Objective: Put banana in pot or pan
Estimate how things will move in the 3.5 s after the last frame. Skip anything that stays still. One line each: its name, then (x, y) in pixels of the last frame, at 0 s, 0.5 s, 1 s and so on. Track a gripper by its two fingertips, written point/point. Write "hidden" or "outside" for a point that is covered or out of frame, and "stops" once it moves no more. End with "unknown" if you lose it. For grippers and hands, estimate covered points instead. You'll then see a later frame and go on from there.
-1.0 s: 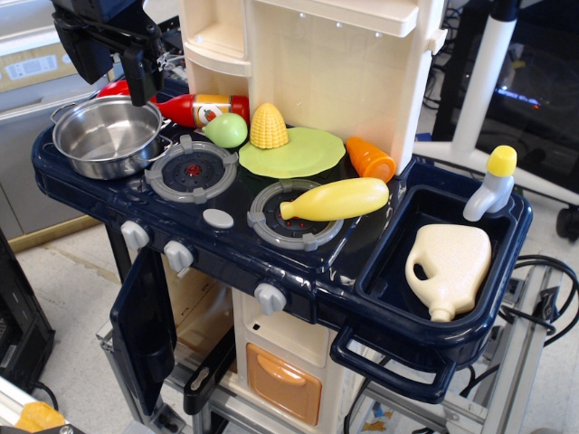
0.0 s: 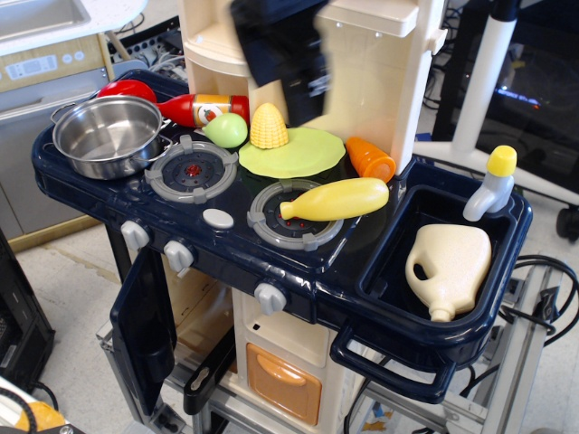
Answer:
yellow toy banana: (336, 200) (336, 200) (336, 200) (337, 205) (337, 215) (306, 161) (196, 100) (126, 92)
black robot gripper: (260, 85)/(297, 126) (315, 121)/(340, 173) (324, 166)/(348, 218) (327, 191)/(350, 242) (327, 199)/(347, 247) (302, 148)/(330, 194) (191, 88)/(224, 130) (119, 80)/(148, 119)

